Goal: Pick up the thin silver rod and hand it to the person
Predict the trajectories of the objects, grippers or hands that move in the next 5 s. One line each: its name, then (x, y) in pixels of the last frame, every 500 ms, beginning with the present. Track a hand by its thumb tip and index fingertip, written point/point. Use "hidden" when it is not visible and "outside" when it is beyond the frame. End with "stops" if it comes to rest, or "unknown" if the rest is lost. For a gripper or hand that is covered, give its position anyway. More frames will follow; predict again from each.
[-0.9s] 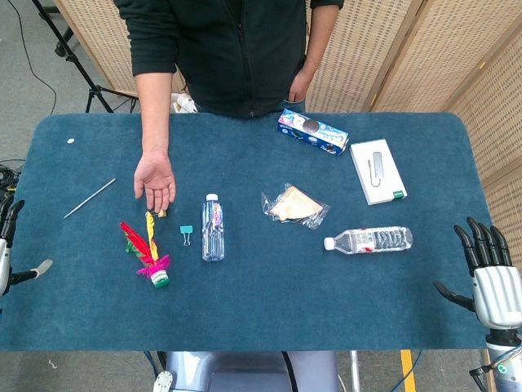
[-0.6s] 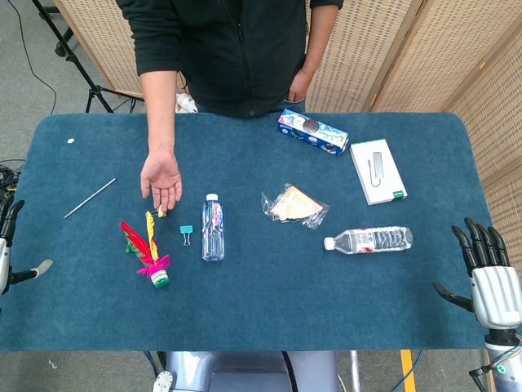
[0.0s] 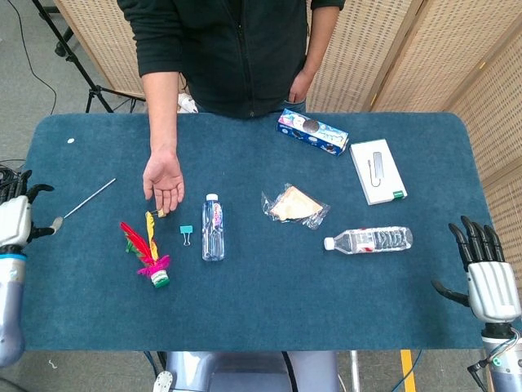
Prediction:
thin silver rod: (90, 198) (90, 198) (90, 198) (92, 201) (94, 203) (87, 189) (78, 173) (97, 187) (125, 202) (140, 198) (145, 197)
left robot hand: (60, 218)/(53, 189) (88, 194)/(86, 180) (97, 198)/(95, 188) (98, 202)/(98, 194) (99, 204)/(100, 199) (92, 190)/(94, 186) (83, 174)/(85, 170) (103, 189)/(105, 185) (133, 203)/(134, 199) (146, 198)/(148, 194) (158, 197)/(137, 161)
human hand on the left: (148, 198)/(159, 210) (147, 197)/(158, 208) (144, 198)/(155, 208) (145, 199)/(156, 211) (146, 199)/(156, 211) (146, 198)/(156, 210) (144, 198)/(155, 210) (141, 198)/(152, 210) (137, 197)/(147, 209) (134, 196)/(144, 209) (133, 194)/(142, 207)

